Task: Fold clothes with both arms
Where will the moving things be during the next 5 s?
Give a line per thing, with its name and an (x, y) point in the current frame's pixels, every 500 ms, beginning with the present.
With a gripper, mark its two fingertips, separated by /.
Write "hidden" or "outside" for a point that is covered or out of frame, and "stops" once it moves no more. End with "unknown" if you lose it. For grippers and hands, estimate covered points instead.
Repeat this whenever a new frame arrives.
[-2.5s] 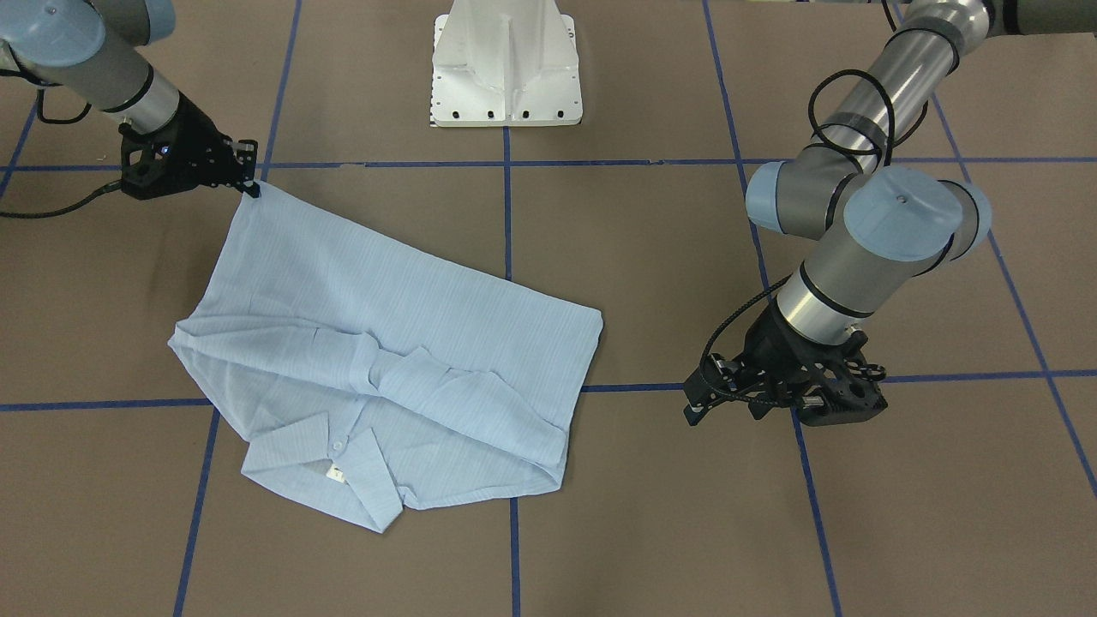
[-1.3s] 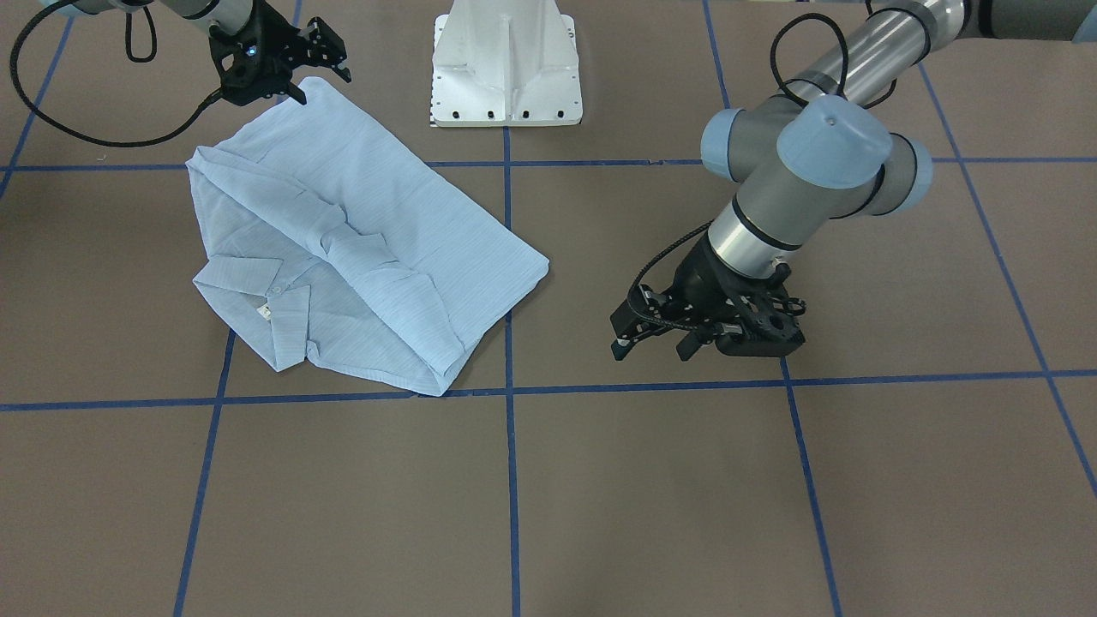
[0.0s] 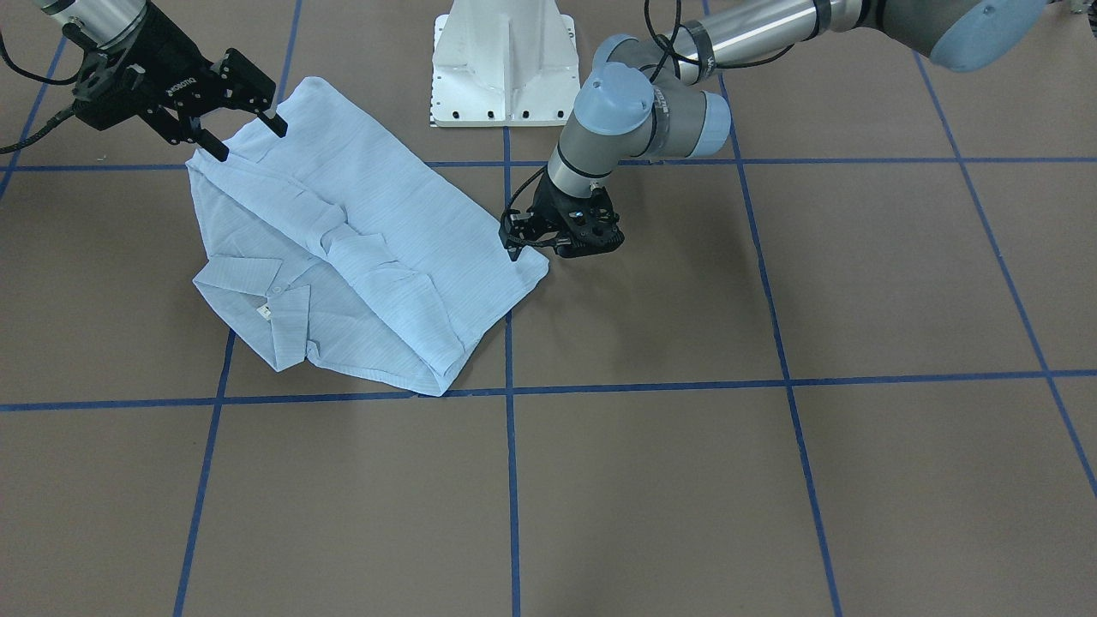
light blue collared shirt: (355, 245) (355, 246) (355, 246) (363, 254) (403, 286) (431, 315) (448, 340) (465, 365) stops
robot's left gripper: (554, 251)/(510, 257) (544, 256)/(514, 260) (530, 257)/(521, 259) (532, 270)/(532, 270) (569, 332)/(569, 332) (601, 434)/(600, 434) (597, 503)/(596, 503) (590, 517)/(589, 517) (615, 516)/(569, 518) (661, 459)/(597, 460) (709, 367)/(646, 363)
robot's right gripper: (285, 135)/(231, 158) (281, 136)/(226, 158) (276, 137)/(222, 159) (271, 140)/(216, 161) (267, 141)/(213, 162) (266, 142)/(211, 164) (265, 150)/(210, 171) (268, 159)/(212, 178) (288, 176)/(232, 196) (341, 211)/(281, 226) (419, 217)/(357, 227)

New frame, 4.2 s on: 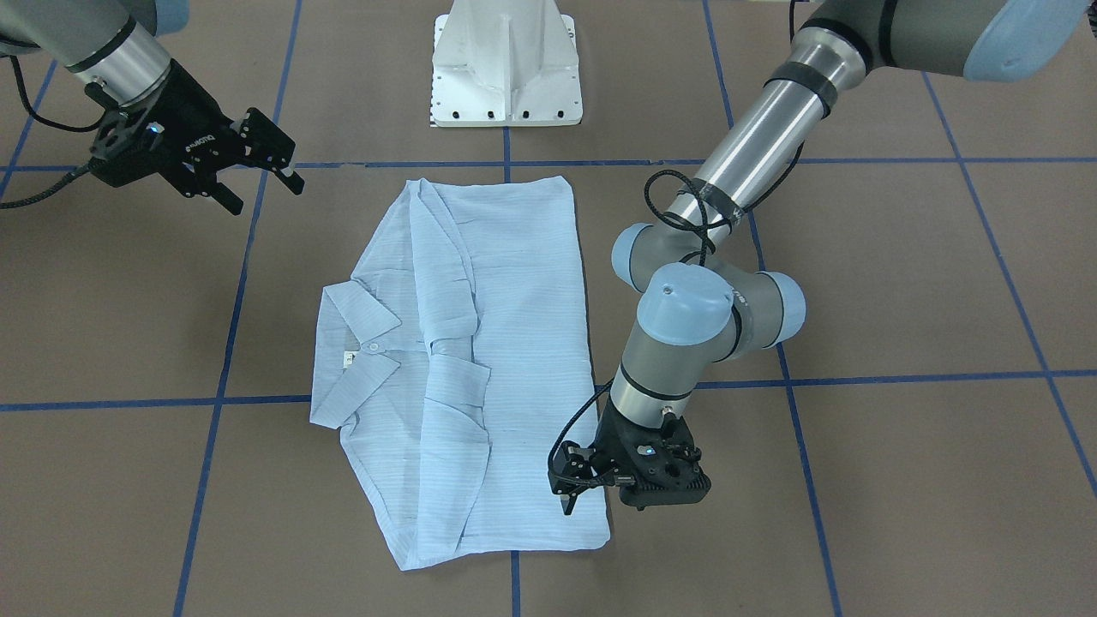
robot's left gripper: (633, 506)/(567, 509) (684, 421)/(621, 420) (712, 349)/(650, 343) (714, 340)/(653, 334) (702, 337)/(642, 331) (693, 335)/(633, 328) (688, 332)/(628, 326) (681, 331)/(621, 324) (676, 331)/(616, 323) (679, 333)/(619, 326) (677, 341)/(618, 333)
robot's right gripper: (301, 191)/(244, 210) (372, 215)/(310, 228) (440, 218)/(378, 228) (457, 214)/(400, 224) (458, 212)/(404, 222) (450, 214)/(397, 225) (432, 227)/(377, 237) (379, 228)/(322, 237) (345, 224)/(286, 234) (418, 240)/(360, 254) (438, 255)/(382, 269)

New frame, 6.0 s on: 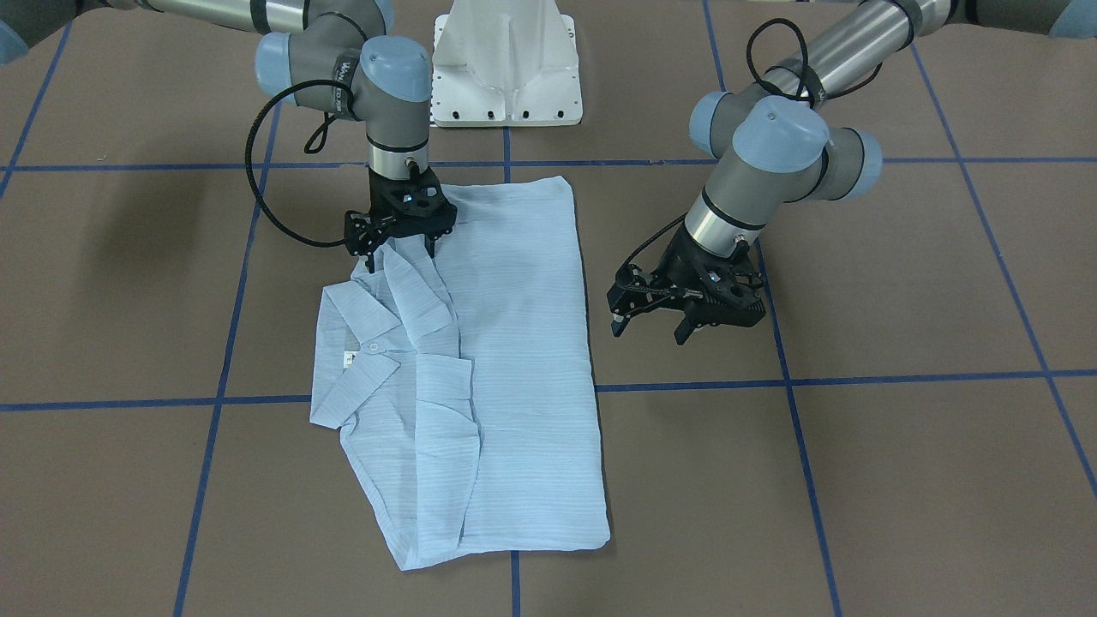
robot's left gripper: (674, 342)/(615, 334) (664, 340)/(605, 330) (653, 338)/(593, 328) (651, 336)/(592, 326) (651, 335)/(591, 324) (649, 333)/(589, 322) (644, 332)/(584, 320) (640, 332)/(579, 319) (633, 331)/(572, 318) (631, 329)/(569, 317) (614, 297)/(555, 288)
robot's right gripper: (428, 257)/(374, 271) (379, 288)/(320, 300) (279, 326)/(209, 339) (331, 346)/(259, 366) (406, 389)/(340, 414) (434, 381)/(373, 407) (434, 374)/(376, 399) (410, 390)/(350, 415) (349, 423)/(282, 449) (310, 434)/(238, 464) (305, 389)/(234, 419)

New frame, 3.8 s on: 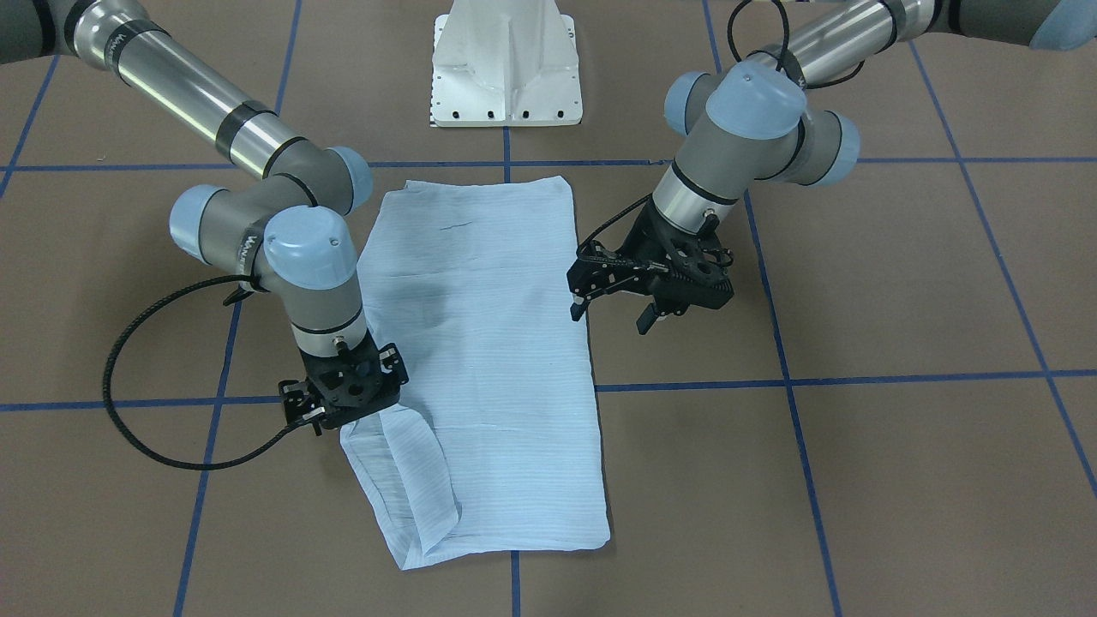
robot's left gripper: (636, 331)/(575, 318) (631, 330)/(570, 317) (626, 321)/(565, 310) (603, 252)/(546, 247) (580, 195)/(530, 200) (576, 183)/(531, 191) (572, 184)/(533, 191) (571, 193)/(540, 200) (562, 198)/(548, 201) (551, 187)/(550, 188) (552, 180)/(550, 180)
robot's right gripper: (386, 405)/(322, 430) (315, 435)/(244, 464) (313, 420)/(241, 452) (286, 334)/(218, 360) (259, 260)/(195, 277) (278, 238)/(216, 253) (281, 237)/(220, 251) (282, 237)/(221, 251) (282, 237)/(220, 251) (299, 229)/(239, 241) (377, 211)/(323, 210)

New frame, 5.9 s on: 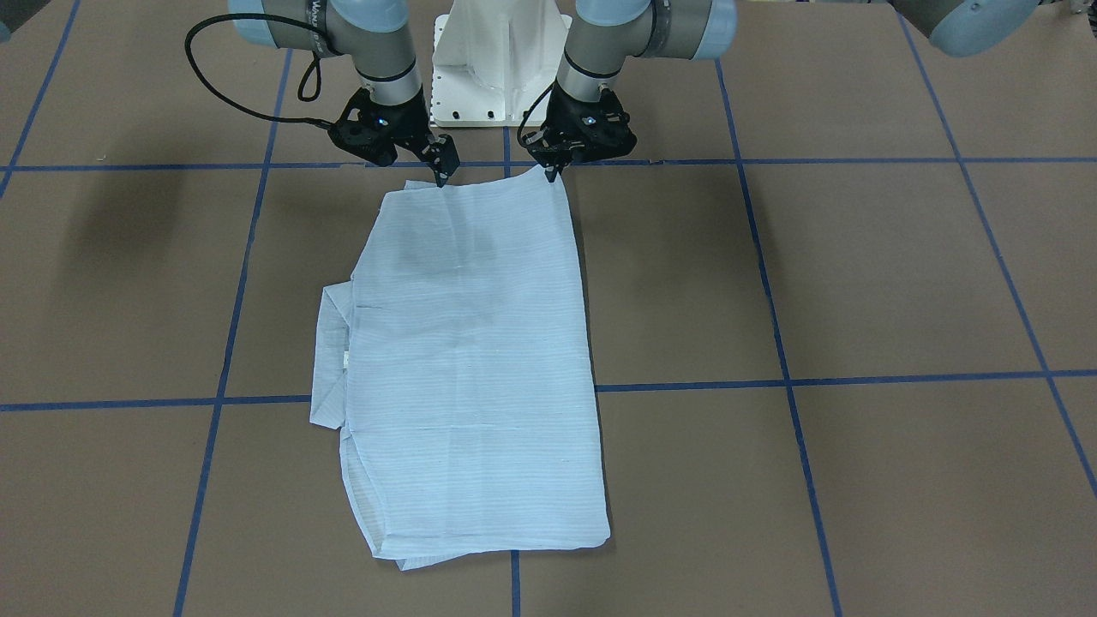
light blue collared shirt: (466, 372) (466, 372) (466, 372) (466, 372) (466, 372) (466, 371) (466, 370) (469, 355) (481, 310) (492, 264) (497, 258)
robot's left gripper: (550, 180)/(550, 180) (549, 180)/(548, 180) (549, 180)/(548, 180) (549, 180)/(548, 180) (549, 181)/(548, 181) (550, 182)/(549, 182) (551, 184)/(550, 184) (551, 178)/(550, 178) (557, 119)/(556, 119) (576, 54)/(575, 54) (573, 106)/(572, 106)
robot's right gripper: (441, 184)/(395, 164) (446, 194)/(400, 173) (450, 201)/(404, 180) (446, 203)/(401, 182) (445, 203)/(403, 182) (439, 199)/(416, 188) (432, 190)/(432, 190) (438, 175)/(438, 175) (453, 122)/(452, 122) (458, 66)/(457, 66) (453, 122)/(453, 122)

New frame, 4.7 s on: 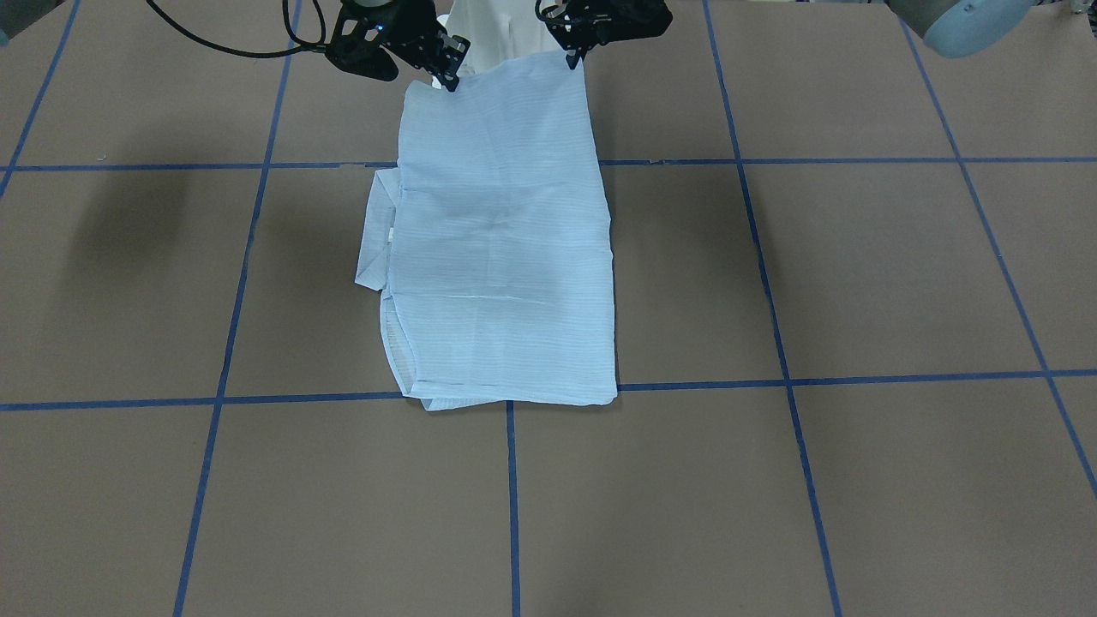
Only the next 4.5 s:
light blue collared shirt: (497, 242) (497, 273) (497, 297) (498, 302) (498, 308) stops
robot's left gripper: (573, 67)/(572, 67) (585, 153)/(584, 153) (590, 244)/(589, 245) (586, 283)/(585, 283) (589, 301)/(588, 301) (588, 335)/(587, 336) (592, 343)/(591, 343) (638, 365)/(606, 373) (686, 367)/(632, 380) (845, 362)/(783, 363)
robot's right gripper: (455, 85)/(454, 85) (453, 161)/(453, 161) (448, 221)/(448, 220) (451, 285)/(451, 284) (454, 324)/(454, 324) (461, 355)/(461, 355) (466, 367)/(461, 366) (469, 377)/(431, 367) (435, 395)/(371, 383) (249, 441)/(166, 441)

